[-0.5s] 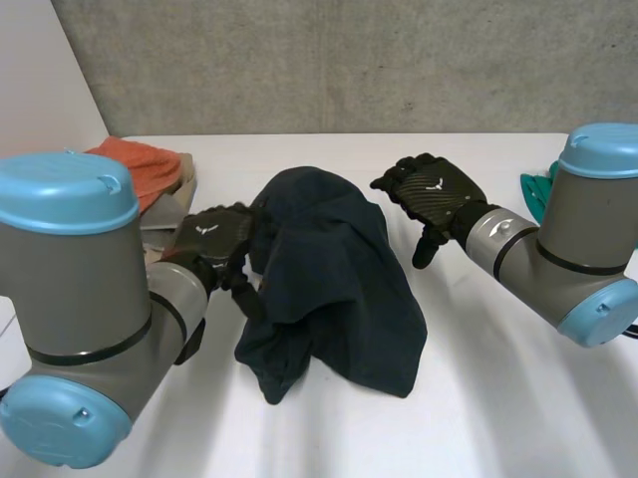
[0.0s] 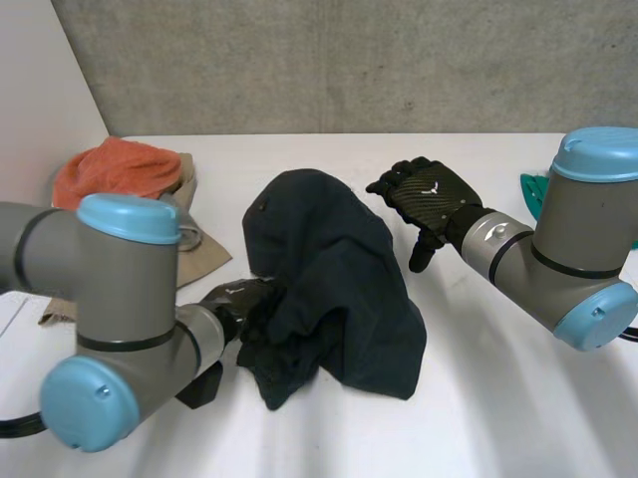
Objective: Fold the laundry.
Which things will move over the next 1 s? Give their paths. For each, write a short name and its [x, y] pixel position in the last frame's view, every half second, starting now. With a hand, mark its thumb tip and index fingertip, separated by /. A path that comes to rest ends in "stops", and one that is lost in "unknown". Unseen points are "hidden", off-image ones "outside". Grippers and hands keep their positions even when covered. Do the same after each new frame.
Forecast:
dark navy garment: [332, 290] [216, 131] [285, 221]
left black-gloved robot hand: [269, 336]/[289, 298] outside [278, 215]/[323, 121]
right black-gloved robot hand: [416, 268]/[368, 189] [427, 252]/[380, 171] [448, 236]/[402, 154]

